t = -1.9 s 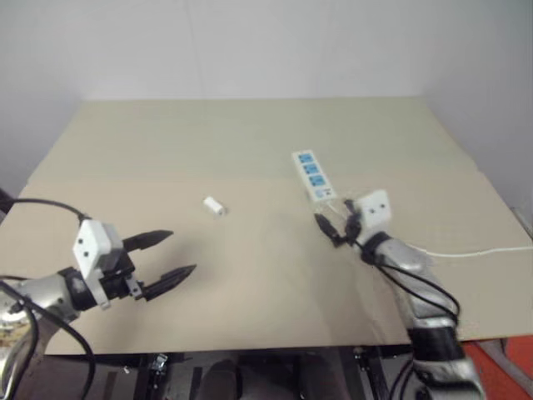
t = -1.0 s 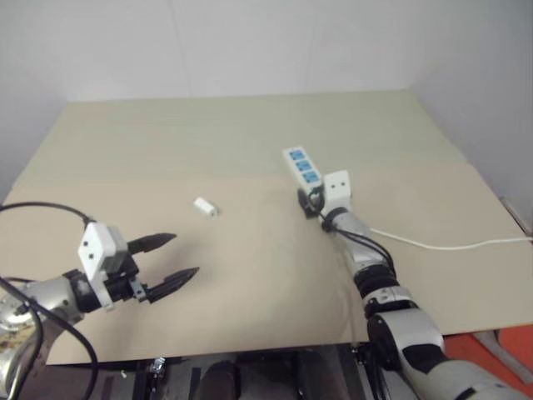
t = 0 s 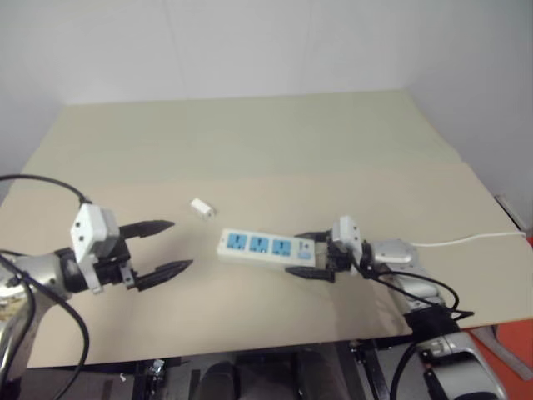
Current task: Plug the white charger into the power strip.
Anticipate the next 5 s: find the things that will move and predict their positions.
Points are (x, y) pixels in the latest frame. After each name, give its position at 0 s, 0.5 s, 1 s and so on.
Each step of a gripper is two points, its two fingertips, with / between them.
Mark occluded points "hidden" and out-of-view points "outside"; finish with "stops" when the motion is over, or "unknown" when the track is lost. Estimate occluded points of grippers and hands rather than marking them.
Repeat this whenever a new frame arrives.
white power strip with blue sockets: (266, 249) (261, 265) (254, 263) (254, 263) (254, 263) (257, 262) (258, 262) (259, 261) (258, 260) (255, 263) (255, 264)
white charger: (202, 208) (202, 208) (200, 208) (200, 208) (200, 208) (203, 210) (203, 210) hidden (257, 174) (255, 186) (257, 208)
left gripper: (175, 223)/(193, 260) (177, 223)/(193, 262) (168, 162)/(159, 206) (204, 186)/(175, 216) (213, 197)/(185, 217) (215, 203)/(195, 223) (214, 205)/(199, 224) (215, 207)/(204, 222) (254, 178)/(248, 194) (266, 175)/(268, 194) (268, 195)/(270, 213)
right gripper: (284, 269)/(294, 236) (279, 283)/(284, 249) (273, 282)/(277, 247) (273, 282)/(277, 247) (273, 281)/(277, 247) (275, 281)/(282, 247) (276, 281)/(284, 247) (277, 280)/(285, 247) (276, 279)/(284, 246) (274, 281)/(279, 247) (274, 281)/(278, 248)

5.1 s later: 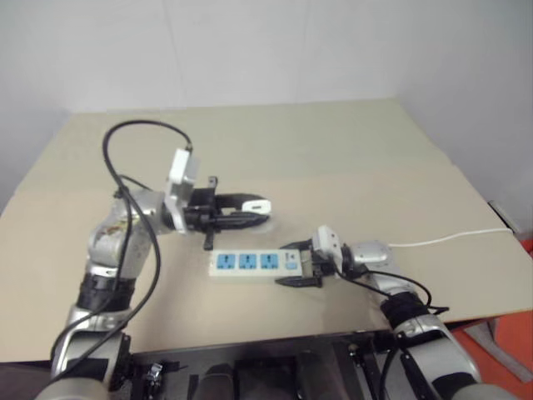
white charger: (257, 212) (262, 229) (266, 243) (269, 251) (270, 254) (269, 257) (269, 259) (269, 260) (269, 261) (270, 263) (275, 263)
left gripper: (268, 199)/(271, 217) (271, 217)/(275, 234) (275, 232)/(279, 247) (277, 240)/(281, 255) (278, 243)/(281, 258) (278, 246)/(281, 262) (275, 248)/(279, 266) (270, 248)/(275, 272) (268, 246)/(272, 279) (253, 219)/(257, 260) (199, 226)/(204, 268)
right gripper: (274, 281)/(278, 248) (274, 281)/(279, 248) (274, 282)/(279, 249) (274, 283)/(279, 249) (274, 283)/(279, 249) (274, 283)/(279, 249) (274, 283)/(279, 249) (274, 284)/(279, 250) (274, 284)/(279, 250) (273, 287)/(277, 251) (326, 277)/(331, 242)

